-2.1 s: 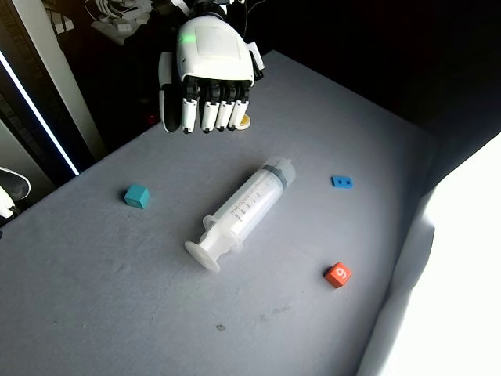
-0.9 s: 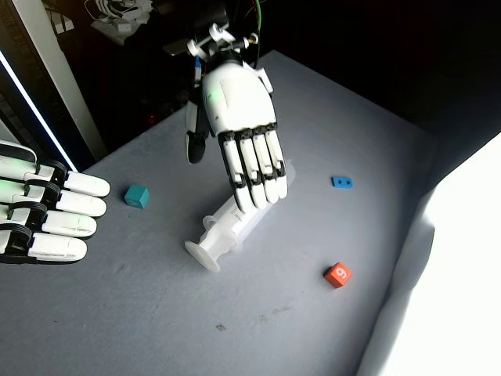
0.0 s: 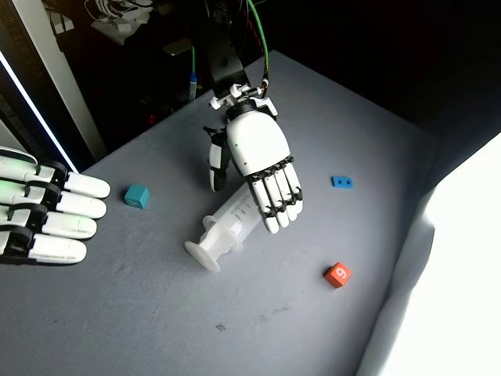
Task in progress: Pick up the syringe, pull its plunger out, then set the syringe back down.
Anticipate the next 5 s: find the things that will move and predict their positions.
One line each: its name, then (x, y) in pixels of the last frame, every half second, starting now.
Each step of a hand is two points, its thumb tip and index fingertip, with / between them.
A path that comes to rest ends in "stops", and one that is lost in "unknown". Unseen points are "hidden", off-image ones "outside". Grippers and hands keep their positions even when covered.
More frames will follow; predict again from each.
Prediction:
large translucent plastic syringe: (242, 213) (242, 213) (239, 209) (235, 197) (230, 185) (226, 174) (222, 171) (222, 171) (224, 172) (220, 172) (211, 175)
left white robot hand: (37, 163)/(110, 189) (34, 168)/(106, 197) (31, 163)/(103, 191) (41, 166)/(119, 190) (51, 169)/(135, 188) (69, 174)/(156, 190) (117, 192)/(199, 201) (164, 188)/(253, 194) (186, 186)/(258, 212) (184, 193)/(226, 220) (171, 197)/(211, 227)
right white robot hand: (217, 190)/(274, 233) (223, 203)/(273, 240) (223, 204)/(259, 224) (219, 188)/(258, 214) (216, 173)/(257, 204) (212, 160)/(255, 195) (208, 157)/(252, 193) (208, 157)/(252, 193) (211, 157)/(255, 193) (208, 158)/(252, 194) (201, 158)/(243, 196)

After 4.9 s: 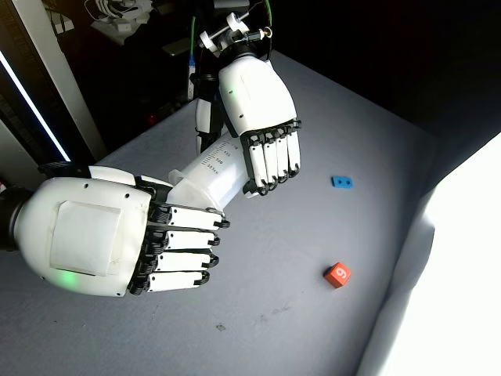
large translucent plastic syringe: (214, 174) (196, 179) (182, 189) (189, 199) (195, 209) (204, 208) (213, 198) (210, 195) (205, 196) (200, 200) (200, 200)
left white robot hand: (179, 196)/(218, 223) (142, 206)/(181, 241) (106, 222)/(149, 267) (82, 233)/(130, 311) (58, 245)/(110, 355) (52, 225)/(109, 362) (58, 184)/(120, 344) (60, 172)/(123, 334) (63, 171)/(127, 325) stops
right white robot hand: (204, 158)/(247, 196) (191, 156)/(232, 198) (189, 154)/(231, 199) (201, 155)/(244, 195) (213, 155)/(258, 191) (222, 153)/(267, 186) (229, 150)/(271, 180) (224, 152)/(262, 179) (215, 158)/(250, 180) (209, 164)/(243, 185) (205, 166)/(243, 190)

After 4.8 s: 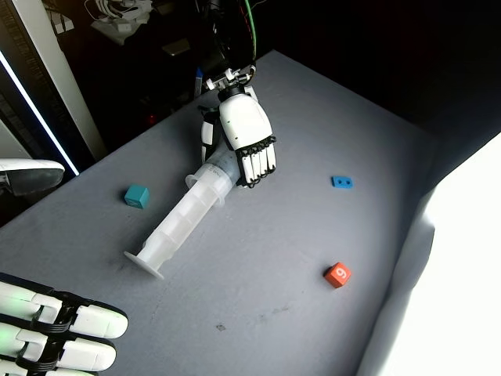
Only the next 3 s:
left white robot hand: (64, 171)/(128, 324) (64, 171)/(128, 322) (64, 173)/(128, 321) (64, 170)/(130, 315) (65, 183)/(107, 298) (66, 209)/(69, 277) (67, 230)/(38, 260)
right white robot hand: (207, 164)/(240, 186) (202, 169)/(247, 196) (200, 172)/(249, 203) (196, 164)/(248, 202) (191, 152)/(236, 182) (187, 139)/(218, 152) (184, 129)/(204, 128)

